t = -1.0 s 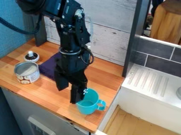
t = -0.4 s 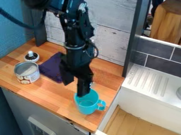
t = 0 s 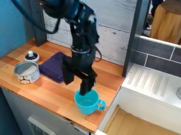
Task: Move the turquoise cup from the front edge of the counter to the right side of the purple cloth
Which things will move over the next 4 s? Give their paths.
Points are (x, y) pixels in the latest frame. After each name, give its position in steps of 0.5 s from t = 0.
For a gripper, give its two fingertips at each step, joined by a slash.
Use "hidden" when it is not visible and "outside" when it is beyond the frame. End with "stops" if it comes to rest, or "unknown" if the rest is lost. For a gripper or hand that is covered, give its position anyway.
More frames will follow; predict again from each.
turquoise cup: (88, 102) (88, 102) (89, 102) (91, 101) (98, 84) (99, 72) (100, 72) (99, 72) (97, 72)
black robot gripper: (69, 83)/(84, 94) (73, 89)/(87, 100) (76, 94)/(86, 102) (78, 95)/(83, 99) (85, 79)/(89, 81) (87, 69)/(91, 70) (89, 68)/(92, 70) (86, 67)/(92, 69) (74, 61)/(87, 66)

